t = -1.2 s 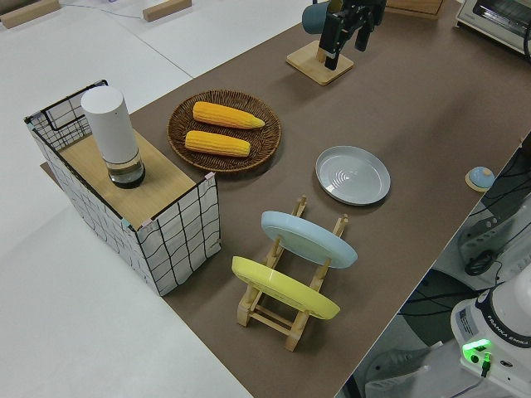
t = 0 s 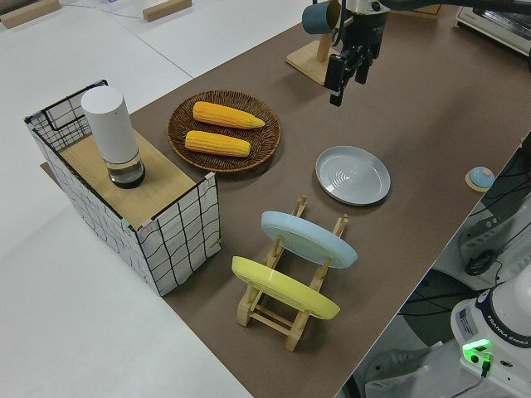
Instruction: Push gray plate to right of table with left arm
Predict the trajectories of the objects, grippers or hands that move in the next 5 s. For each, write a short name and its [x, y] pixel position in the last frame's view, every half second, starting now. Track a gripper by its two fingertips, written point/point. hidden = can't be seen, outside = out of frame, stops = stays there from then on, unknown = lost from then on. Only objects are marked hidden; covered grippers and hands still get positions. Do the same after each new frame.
gray plate: [353, 175] [353, 175] [353, 175] [352, 177] [351, 179] [360, 167] [373, 149] [396, 118] [416, 97] [429, 91] [430, 91]
black robot gripper: [335, 104]/[360, 82] [332, 152]/[355, 128] [330, 199]/[351, 174] [332, 204]/[344, 188] [334, 203]/[338, 197] [345, 191]/[348, 187] [362, 173]/[365, 169] [392, 142]/[394, 137] [417, 120]/[419, 116] [432, 114]/[433, 108] [433, 114]/[432, 99]

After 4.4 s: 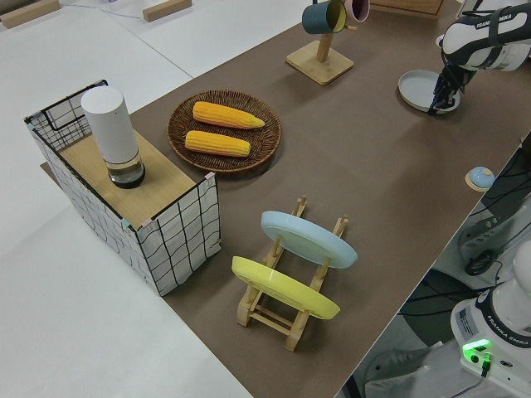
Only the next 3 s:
black robot gripper: [431, 114]/[433, 109] [433, 114]/[432, 101] [424, 110]/[422, 92] [397, 99]/[398, 83] [372, 90]/[377, 75] [348, 86]/[361, 68] [323, 82]/[346, 61]

